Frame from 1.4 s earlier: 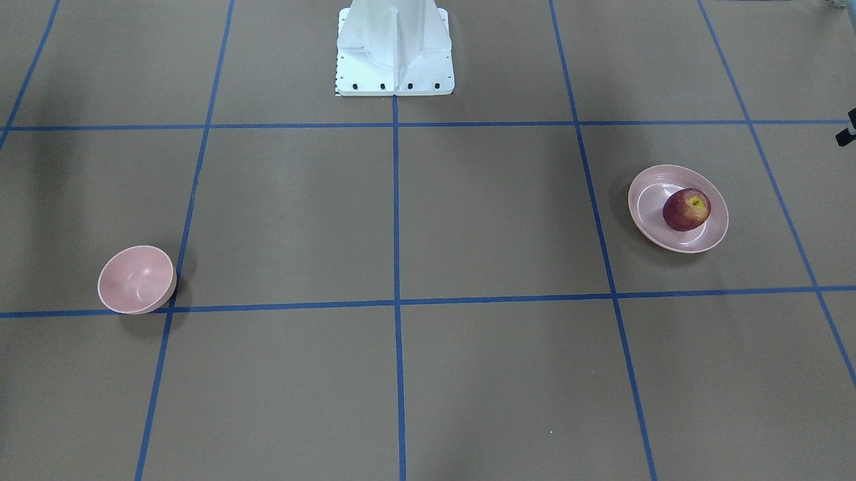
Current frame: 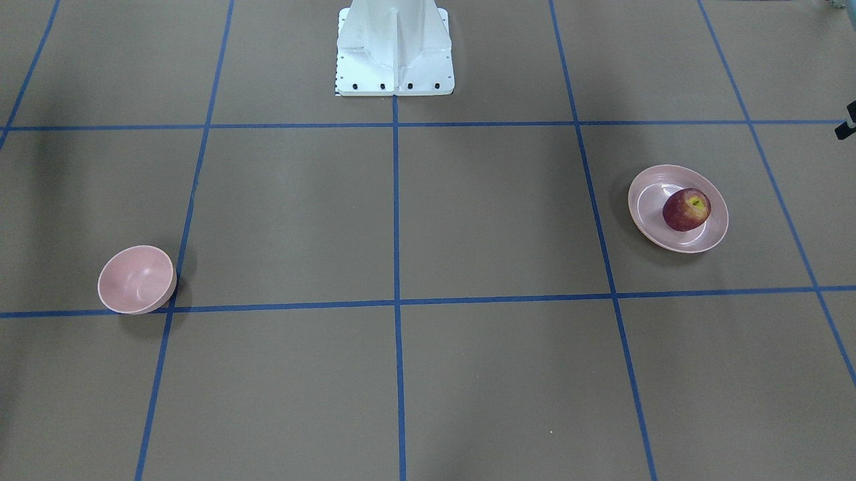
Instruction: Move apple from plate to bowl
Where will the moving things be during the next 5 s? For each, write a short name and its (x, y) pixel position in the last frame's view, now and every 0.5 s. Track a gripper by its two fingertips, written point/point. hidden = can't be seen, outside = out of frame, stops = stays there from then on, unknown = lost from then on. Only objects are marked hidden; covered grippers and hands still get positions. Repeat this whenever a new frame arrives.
small pink bowl: (136, 279) (136, 279) (136, 279) (137, 279) (138, 279) (139, 279) (211, 275) (294, 271) (363, 263) (395, 261) (398, 265)
robot's left gripper: outside/(841, 136) outside/(840, 136) outside/(840, 136) outside/(840, 136) outside/(840, 136) outside/(840, 136) outside/(840, 136) outside/(840, 140) outside/(831, 145) (819, 171)/(771, 164) (762, 195)/(714, 191)
robot's right gripper: outside (15, 181)/outside (92, 227)/(42, 238) (127, 262)/(81, 270) (131, 282)/(81, 293) (137, 288)/(115, 292) (152, 291)/(149, 292) (271, 279)/(267, 279) (365, 267)/(361, 267) (378, 264)/(375, 264) (377, 267)/(374, 267)

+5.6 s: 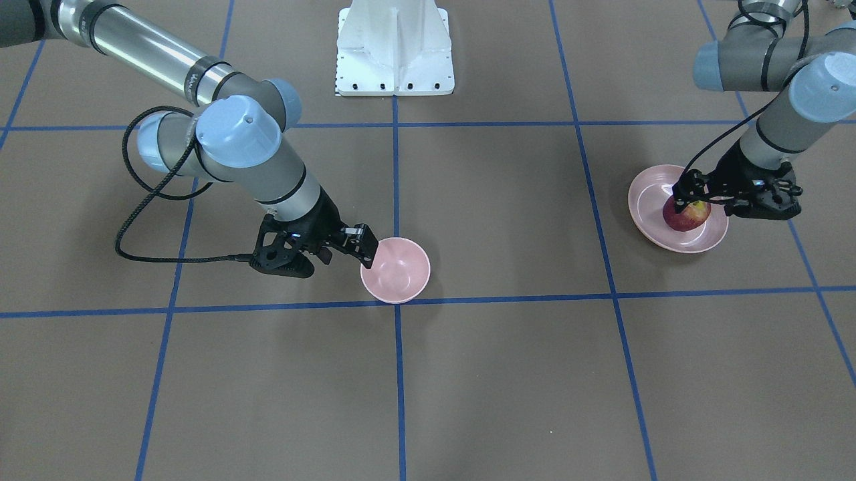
red apple: (686, 210) (686, 210) (686, 210) (686, 210) (686, 210) (682, 209) (650, 205) (578, 220) (490, 242) (402, 264) (390, 268)
robot's left gripper: (726, 211)/(679, 208) (715, 214)/(669, 211) (718, 210)/(672, 207) (713, 207)/(669, 206) (713, 208)/(670, 209) (704, 209)/(667, 209) (674, 200)/(639, 197) (593, 206)/(555, 206) (476, 233)/(435, 238) (415, 255)/(373, 264) (412, 256)/(371, 265)
robot's right gripper: (370, 264)/(333, 261) (334, 275)/(288, 271) (317, 280)/(271, 275) (307, 276)/(262, 270) (295, 266)/(251, 261) (201, 254)/(158, 252) (62, 244)/(15, 248) outside outside outside outside

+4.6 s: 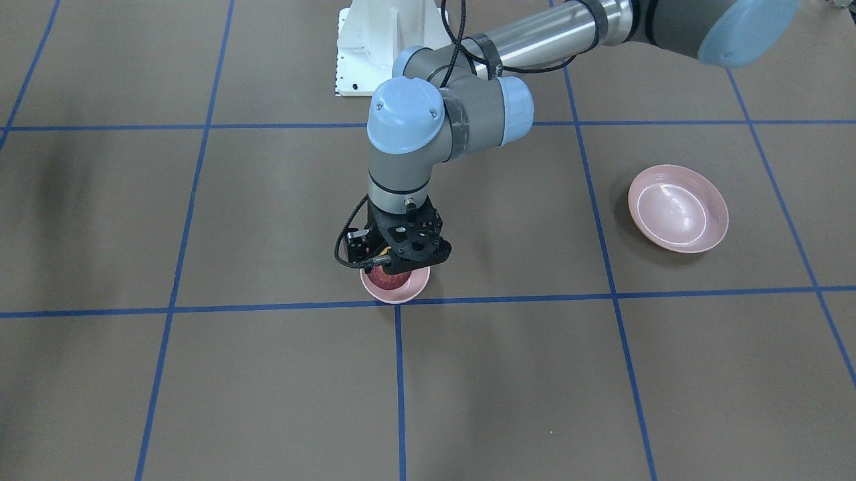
robot's left gripper: (413, 255)/(371, 264) (412, 256)/(371, 265) (411, 253)/(372, 263) (415, 256)/(375, 266) (417, 256)/(374, 266) (421, 250)/(374, 261) (530, 218)/(483, 219) (694, 190)/(646, 185) (820, 165)/(773, 161) (835, 165)/(791, 164) (832, 167)/(789, 164)

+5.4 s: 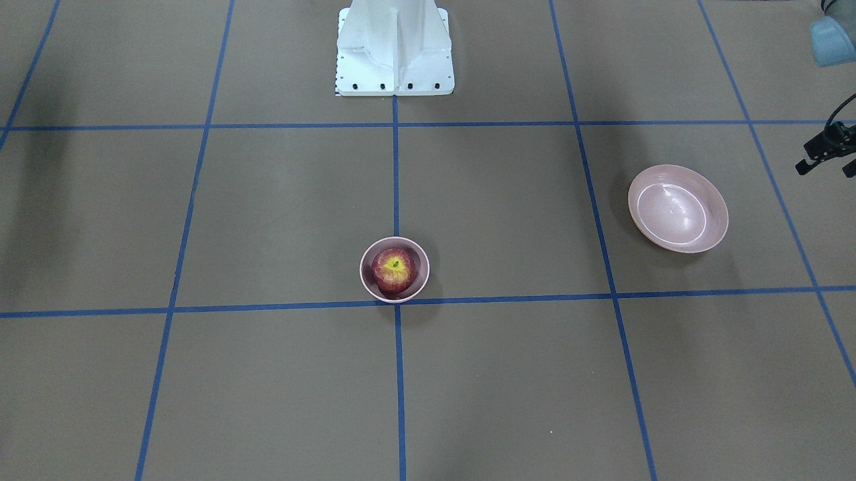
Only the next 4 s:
robot's left gripper: (846, 174)/(801, 171) (853, 179)/(808, 177) outside/(813, 175) outside/(813, 187) outside/(819, 187) outside/(826, 187) outside/(837, 172) outside/(838, 162) outside/(837, 162)

